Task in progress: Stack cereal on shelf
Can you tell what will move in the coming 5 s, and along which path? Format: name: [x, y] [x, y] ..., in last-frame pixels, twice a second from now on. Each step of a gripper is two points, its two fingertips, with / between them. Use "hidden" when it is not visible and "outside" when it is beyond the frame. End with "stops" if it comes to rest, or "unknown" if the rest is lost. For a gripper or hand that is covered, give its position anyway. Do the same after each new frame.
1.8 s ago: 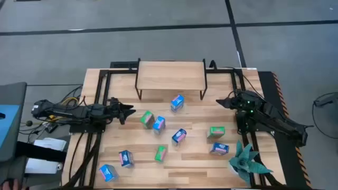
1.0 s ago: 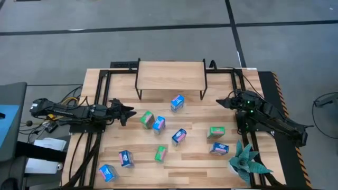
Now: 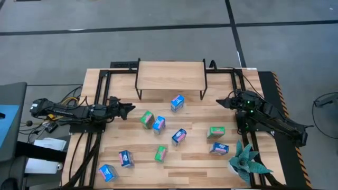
robot's left gripper: [133, 104]/[136, 107] [129, 101]/[125, 106] [141, 96]/[140, 103] [156, 95]/[155, 105] [160, 95]/[161, 105] [160, 86]/[161, 100] [160, 73]/[162, 85] [170, 68]/[173, 80] stops
robot's right gripper: [216, 101]/[219, 102] [216, 100]/[219, 101] [219, 93]/[216, 94] [240, 89]/[232, 86] [230, 105]/[229, 100] [239, 119]/[240, 114] [241, 110]/[241, 105] [249, 118]/[242, 115] [240, 136]/[240, 126] [233, 132]/[235, 122] [227, 137]/[228, 127]

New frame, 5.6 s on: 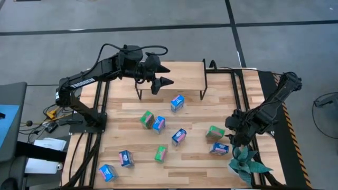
green cereal box: [215, 133] [215, 133] [214, 132] [214, 132] [214, 132] [211, 123] [205, 108] [201, 105] [195, 105] [190, 105] [187, 105]
robot's left gripper: [171, 71]/[174, 81] [171, 71]/[174, 82] [170, 72]/[173, 83] [170, 72]/[173, 83] [170, 73]/[173, 84] [171, 76]/[172, 87] [172, 68]/[171, 81] [182, 78]/[180, 90] [187, 88]/[183, 100] [190, 94]/[185, 106] [191, 95]/[186, 107]
robot's right gripper: [225, 136]/[227, 124] [221, 140]/[223, 129] [217, 138]/[221, 127] [218, 137]/[221, 129] [218, 136]/[220, 130] [215, 127]/[217, 122] [211, 109]/[213, 104] [207, 109]/[209, 104] [200, 109]/[202, 103] [193, 108]/[195, 102] [192, 108]/[193, 102]

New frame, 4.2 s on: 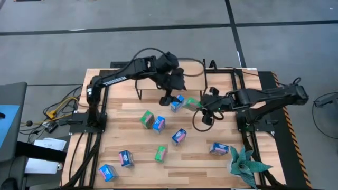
green cereal box: [192, 105] [189, 105] [187, 105] [187, 104] [187, 103] [188, 102] [188, 95] [191, 85] [193, 61] [197, 61] [194, 59]
robot's left gripper: [187, 91]/[182, 103] [191, 95]/[186, 107] [191, 96]/[186, 107] [189, 97]/[186, 106] [190, 97]/[187, 105] [189, 96]/[187, 103] [188, 89]/[187, 96] [190, 79]/[190, 84] [190, 53]/[192, 57] stops
robot's right gripper: [196, 109]/[198, 103] [193, 108]/[194, 102] [191, 108]/[193, 102] [191, 108]/[193, 102] [191, 108]/[193, 102] [191, 107]/[193, 100] [201, 95]/[205, 85] [220, 82]/[224, 74] [227, 79]/[231, 71] stops

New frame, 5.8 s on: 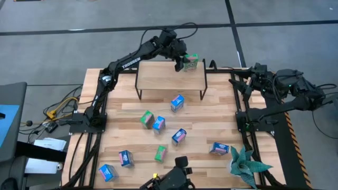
robot's left gripper: [189, 56]/[190, 61] [186, 52]/[189, 63] [177, 51]/[181, 63] [143, 79]/[146, 93] [137, 103]/[147, 114] [134, 108]/[144, 116] [138, 110]/[144, 117] [143, 114]/[151, 123] [143, 114]/[150, 123] stops

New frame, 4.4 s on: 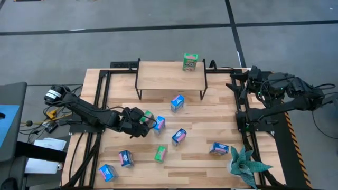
green cereal box: [147, 120] [147, 120] [147, 119] [148, 110] [154, 85] [172, 76] [181, 73] [189, 72] stops
robot's left gripper: [143, 116]/[149, 122] [143, 117]/[148, 122] [144, 117]/[148, 122] [143, 109]/[147, 113] [149, 79]/[153, 85] [170, 70]/[172, 76] [184, 65]/[185, 71] [186, 68]/[187, 73] [186, 67]/[187, 73] [185, 64]/[187, 73] [180, 59]/[183, 69]

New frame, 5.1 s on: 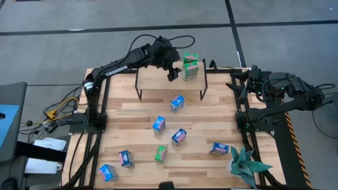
robot's left gripper: [178, 61]/[181, 71] [189, 79]/[189, 82] [189, 76]/[189, 76] [187, 74]/[187, 74] [161, 99]/[162, 105] [149, 116]/[156, 129] [152, 137]/[162, 146] [154, 144]/[164, 151] [156, 152]/[166, 158] [155, 157]/[164, 163] [157, 157]/[162, 160]

